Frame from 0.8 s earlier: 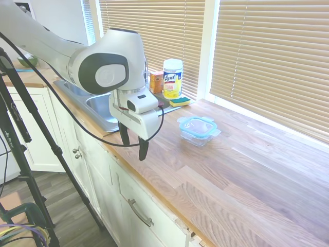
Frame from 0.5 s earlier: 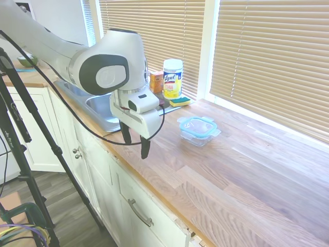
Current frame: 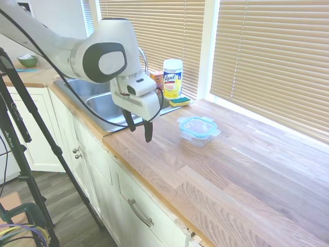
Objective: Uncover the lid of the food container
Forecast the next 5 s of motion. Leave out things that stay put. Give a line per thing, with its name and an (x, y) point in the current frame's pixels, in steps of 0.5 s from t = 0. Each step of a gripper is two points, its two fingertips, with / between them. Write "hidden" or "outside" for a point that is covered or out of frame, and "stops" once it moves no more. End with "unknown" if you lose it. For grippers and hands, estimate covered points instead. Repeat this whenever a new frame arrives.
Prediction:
clear container lid with blue rim: (198, 127) (198, 127) (198, 127) (198, 127) (198, 127) (198, 127) (199, 126) (200, 125) (202, 123) (208, 119) (222, 123)
gripper: (151, 136)/(137, 128) (164, 119)/(151, 115) (174, 111)/(162, 112) (186, 116)/(175, 119) (186, 118)/(175, 122) (186, 119)/(175, 123) (186, 120)/(177, 123) (186, 120)/(186, 121) (187, 111)/(187, 111) (203, 99)/(203, 99) (223, 103)/(223, 103)

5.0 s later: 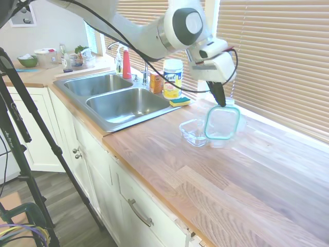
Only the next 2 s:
clear container lid with blue rim: (222, 123) (223, 131) (216, 148) (207, 162) (203, 161)
gripper: (223, 103)/(223, 103) (226, 113)/(226, 113) (220, 152)/(220, 152) (215, 169)/(215, 169) (214, 170)/(213, 169)

